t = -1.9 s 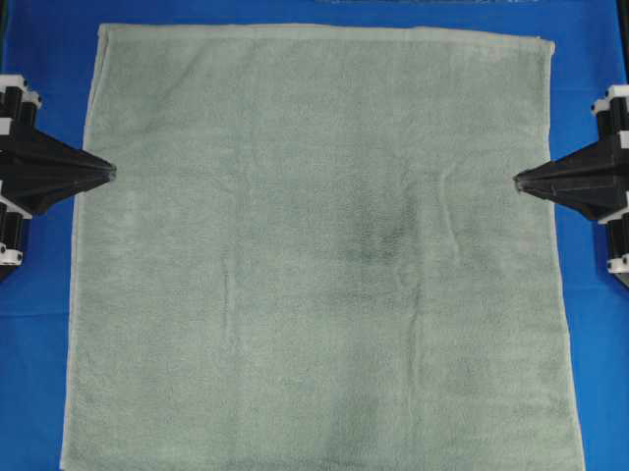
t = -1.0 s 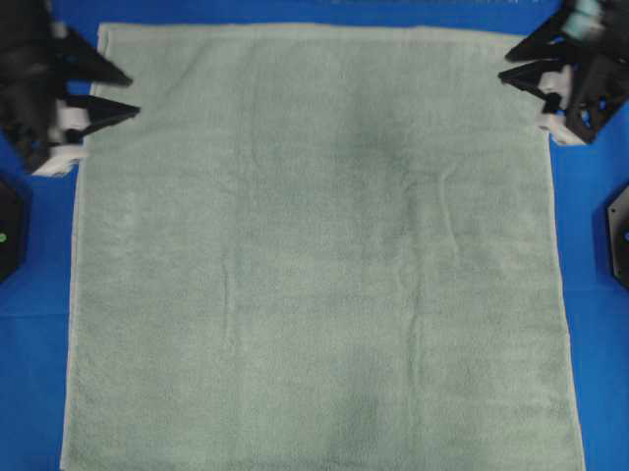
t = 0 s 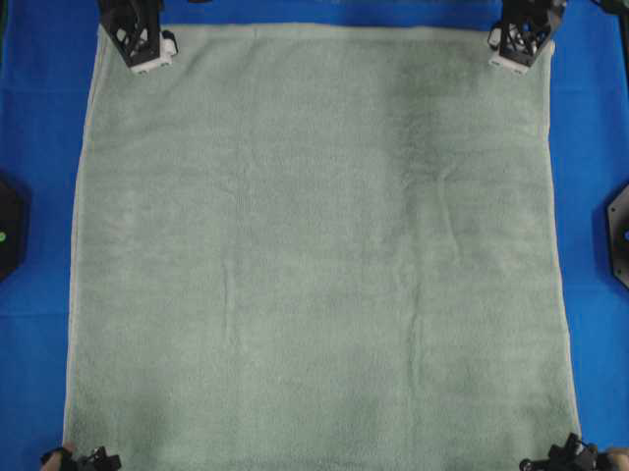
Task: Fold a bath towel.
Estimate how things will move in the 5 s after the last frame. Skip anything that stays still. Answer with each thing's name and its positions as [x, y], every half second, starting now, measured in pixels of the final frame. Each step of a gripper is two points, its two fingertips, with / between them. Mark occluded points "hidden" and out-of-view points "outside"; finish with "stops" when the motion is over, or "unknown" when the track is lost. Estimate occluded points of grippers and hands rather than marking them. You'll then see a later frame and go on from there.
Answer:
pale green bath towel: [318, 253] [318, 253] [318, 253] [318, 251] [318, 275] [316, 320] [317, 347] [320, 355] stops
robot's left gripper: [164, 4]/[178, 57] [172, 12]/[183, 56] [175, 36]/[177, 43] [164, 13]/[166, 22] [149, 119]/[151, 127] [133, 287]/[134, 296] [141, 412]/[141, 422] [155, 454]/[154, 465] [146, 417]/outside [135, 321]/[139, 389] [133, 228]/[143, 287]
robot's right gripper: [489, 49]/[505, 3] [489, 48]/[500, 19] [488, 51]/[494, 34] [495, 33]/[503, 15] [482, 130]/[489, 112] [501, 327]/[504, 306] [532, 465]/[533, 440] outside outside/[551, 447] [535, 391]/[552, 331] [523, 281]/[543, 228]

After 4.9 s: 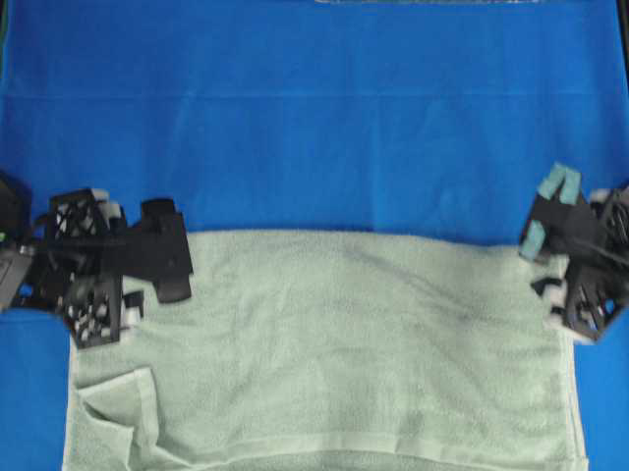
pale green bath towel: [320, 355] [320, 355] [320, 355] [319, 345] [319, 271] [339, 224] [371, 220] [475, 242] [411, 242] [345, 241] [318, 240]
robot's left gripper: [131, 236]/[141, 296] [130, 206]/[141, 261] [140, 219]/[148, 263] [114, 224]/[117, 236] [77, 230]/[80, 246] [107, 343]/[108, 362] [190, 420]/[190, 441] [279, 467]/outside [170, 347]/[173, 363] [107, 273]/[112, 283] [90, 237]/[116, 295]
robot's right gripper: [526, 290]/[546, 236] [514, 271]/[534, 221] [507, 271]/[522, 232] [500, 253]/[509, 231] [547, 207]/[558, 177] [536, 41]/[561, 12] outside outside [489, 30]/[509, 7] [402, 16]/outside [416, 34]/outside

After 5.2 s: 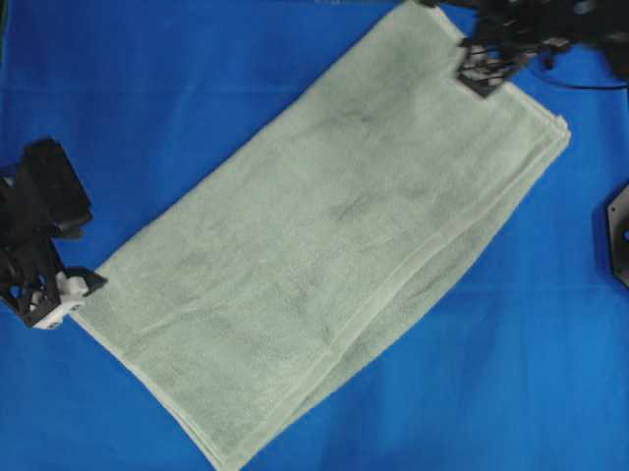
pale green bath towel: [318, 240] [318, 240] [318, 240] [318, 240] [316, 242] [299, 250] [270, 269] [263, 273] stops
robot's left gripper: [80, 230]/[107, 287] [76, 226]/[102, 285] [77, 226]/[102, 285] [77, 227]/[102, 285] [78, 227]/[103, 286] [81, 228]/[105, 288] [84, 229]/[106, 290] [86, 230]/[107, 291] [106, 240]/[115, 307] [125, 338]/[81, 402] [172, 360]/[132, 415]
robot's right gripper: [455, 58]/[489, 7] [527, 97]/[565, 48] [488, 104]/[521, 61] [484, 112]/[515, 73] [488, 113]/[506, 92] [398, 179]/[414, 153] [319, 276]/[330, 247] [313, 275]/[324, 246] [299, 318]/[313, 256] [308, 303]/[323, 240] [323, 289]/[338, 228]

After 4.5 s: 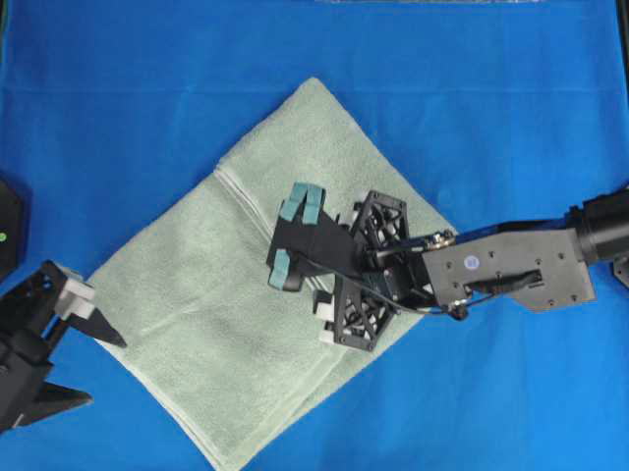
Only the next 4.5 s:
pale green bath towel: [263, 273] [263, 273] [263, 273] [273, 266] [297, 247] [320, 229] [334, 219] stops
robot's left gripper: [126, 338]/[82, 403] [173, 360]/[134, 415] [181, 378]/[163, 402] [174, 371]/[166, 382] [287, 236]/[275, 244] [381, 170]/[370, 179] [423, 153]/[378, 199] [340, 152]/[320, 223] [186, 163]/[174, 247] unknown
robot's right gripper: [308, 303]/[323, 240] [323, 289]/[339, 227] [352, 278]/[369, 218] [375, 273]/[393, 213] [453, 258]/[471, 199] [474, 247]/[492, 187] [474, 243]/[491, 183] [460, 227]/[477, 161] [477, 201]/[490, 122] unknown

